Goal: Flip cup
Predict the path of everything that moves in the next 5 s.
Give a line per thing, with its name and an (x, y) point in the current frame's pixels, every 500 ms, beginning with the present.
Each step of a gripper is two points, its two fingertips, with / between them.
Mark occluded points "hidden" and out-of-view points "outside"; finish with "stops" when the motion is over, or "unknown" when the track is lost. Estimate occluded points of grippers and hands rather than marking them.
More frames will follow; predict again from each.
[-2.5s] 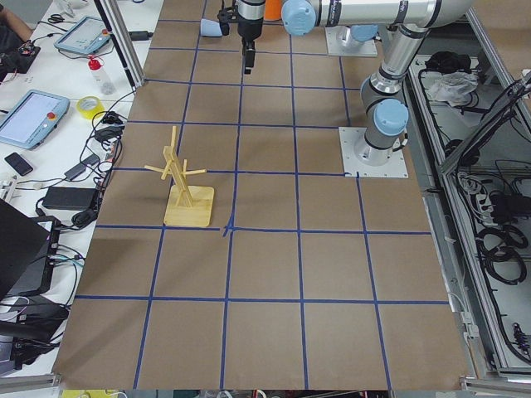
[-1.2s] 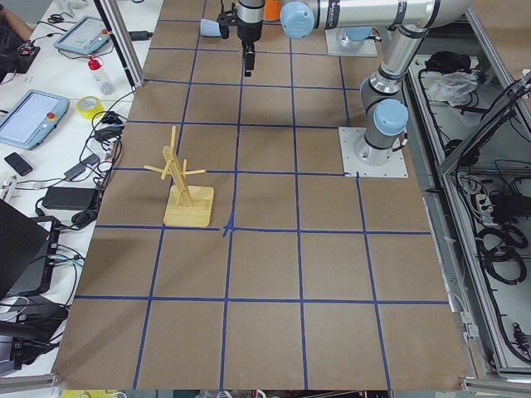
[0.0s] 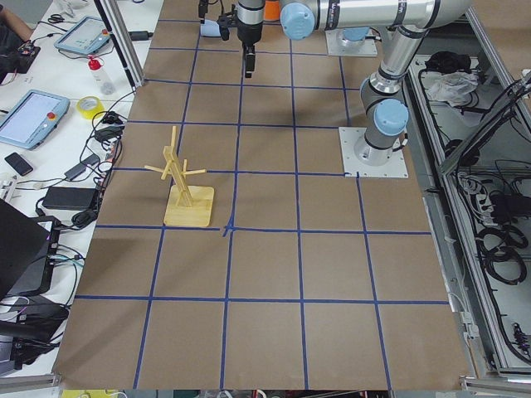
light blue cup: (211, 28) (211, 28) (211, 28) (211, 28) (210, 32) (210, 35) (209, 39) (215, 62) (225, 77) (229, 82) (233, 88)
robot's left gripper: (248, 79)/(245, 62) (248, 79)/(245, 62) (248, 79)/(245, 63) (248, 81)/(245, 64) (247, 83)/(245, 66) (248, 84)/(245, 67) (252, 88)/(248, 71) (251, 99)/(246, 82) (252, 101)/(248, 84) stops
robot's right gripper: (205, 29)/(208, 19) (205, 35)/(207, 26) (206, 40)/(208, 30) (208, 42)/(209, 33) (211, 42)/(211, 38) (209, 39)/(209, 36) (207, 51)/(206, 48) (219, 74)/(215, 71) (231, 90)/(225, 88) (236, 97)/(230, 96) (239, 98)/(233, 98)

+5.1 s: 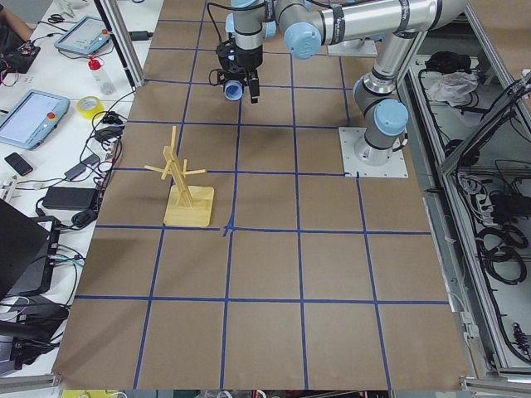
robot's left gripper: (254, 103)/(250, 86) (255, 105)/(251, 88) (258, 104)/(254, 88) (257, 106)/(253, 89) (250, 108)/(248, 90) (238, 101)/(239, 82) (223, 94)/(225, 74) (222, 94)/(223, 75) (229, 97)/(229, 78) (233, 97)/(232, 78) (234, 94)/(233, 80)
robot's right gripper: (239, 98)/(233, 98) (241, 98)/(235, 98) (244, 98)/(233, 97) (245, 93)/(232, 93) (246, 69)/(232, 68) (245, 29)/(229, 22) outside outside outside stops

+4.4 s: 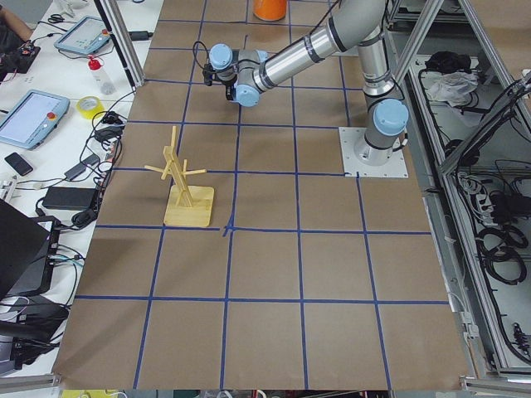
light blue cup: (235, 90) (235, 90) (229, 90) (223, 91) (212, 98) (196, 114) (195, 127) (196, 134) stops
robot's left gripper: (232, 98)/(232, 79) (234, 96)/(233, 78) (232, 88)/(230, 82) (223, 88)/(223, 87) (211, 89)/(211, 88) (198, 107)/(198, 106) (197, 123)/(197, 122) (198, 130)/(198, 129) (199, 131)/(200, 123) (205, 113)/(206, 97) (223, 84)/(221, 68)

